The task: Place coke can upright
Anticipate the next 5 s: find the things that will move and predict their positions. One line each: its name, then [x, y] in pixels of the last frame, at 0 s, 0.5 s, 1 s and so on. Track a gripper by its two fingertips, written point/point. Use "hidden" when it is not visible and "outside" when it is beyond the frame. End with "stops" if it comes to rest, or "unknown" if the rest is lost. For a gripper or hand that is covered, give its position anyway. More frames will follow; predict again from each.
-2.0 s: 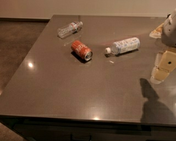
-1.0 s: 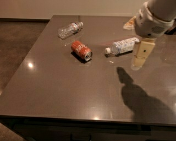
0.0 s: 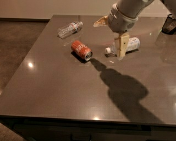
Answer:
robot gripper: [94, 26]/[120, 59] [87, 26]/[118, 56] [83, 26]/[117, 53] [77, 29]/[112, 51] [71, 31]/[108, 48] [65, 34]/[103, 45] [60, 39]/[98, 44] [62, 43]/[98, 43] [66, 47]/[101, 44] [68, 54]/[101, 48] [68, 59]/[101, 51]

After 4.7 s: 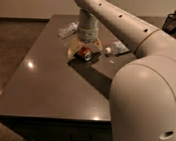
red coke can: [82, 50] [82, 50] [81, 51] [79, 51] [77, 50] [75, 49] [75, 46] [75, 44] [75, 42] [74, 39] [75, 38]
robot gripper: [69, 57]/[101, 50] [70, 60]/[98, 53] [74, 60]/[93, 56] [75, 59]/[89, 57] [70, 55]/[85, 58] [65, 52]/[81, 58] [63, 46]/[78, 57] [63, 42]/[76, 55] [63, 40]/[76, 53] [63, 35]/[75, 49] [65, 32]/[75, 47]

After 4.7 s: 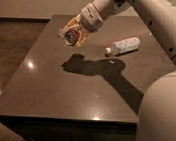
red coke can: [74, 38] [76, 37] [78, 38] [80, 40] [79, 40] [76, 40] [73, 40] [71, 40] [71, 39] [72, 40] [71, 41]
robot gripper: [63, 34]/[75, 47] [65, 31]/[76, 47] [68, 30]/[76, 47] [70, 31]/[75, 48] [68, 30]/[72, 47] [66, 29]/[67, 46] [63, 28]/[62, 45] [62, 28]/[58, 43] [63, 28]/[58, 41] [65, 28]/[58, 39] [66, 29]/[59, 37]

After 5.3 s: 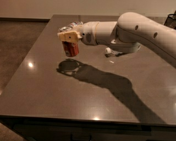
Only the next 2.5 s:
red coke can: [69, 42] [68, 45] [67, 48] [67, 50] [67, 51] [67, 52]
robot gripper: [65, 30]/[58, 35] [65, 33]/[57, 38] [66, 36]/[57, 41] [66, 38]/[57, 44] [66, 40]/[57, 46] [67, 40]/[57, 47]

